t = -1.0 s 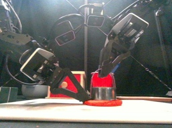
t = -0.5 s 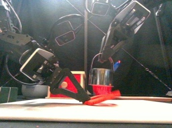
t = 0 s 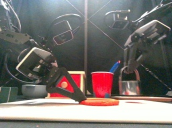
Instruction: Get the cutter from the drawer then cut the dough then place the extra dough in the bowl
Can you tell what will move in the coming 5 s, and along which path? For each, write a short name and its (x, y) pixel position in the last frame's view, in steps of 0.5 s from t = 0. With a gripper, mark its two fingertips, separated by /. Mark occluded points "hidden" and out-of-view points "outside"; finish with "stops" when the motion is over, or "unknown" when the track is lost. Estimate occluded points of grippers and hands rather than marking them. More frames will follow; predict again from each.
metal cutter with handle: (130, 82) (137, 87) (138, 89) stops
red dough: (99, 102) (96, 102) (95, 102) (95, 102) (96, 101) (94, 96) (86, 73) (68, 54) (48, 65) (42, 79) hidden
left gripper: (82, 101)/(85, 99) (81, 94)/(84, 92) (87, 87)/(89, 84) (91, 96)/(92, 95) (89, 101)/(90, 99) (88, 94)/(89, 92) (84, 62)/(85, 60) (66, 47)/(67, 46) (47, 58)/(48, 57) (43, 71)/(45, 70) (46, 67)/(49, 64)
right gripper: (129, 73)/(125, 71) (135, 76)/(130, 76) (134, 71)/(127, 73) (129, 67)/(124, 69) (130, 67)/(124, 70) (131, 67)/(125, 71) (131, 67)/(125, 71) (131, 67)/(125, 71) (131, 67)/(125, 71) (128, 65)/(122, 67) (113, 52)/(109, 51)

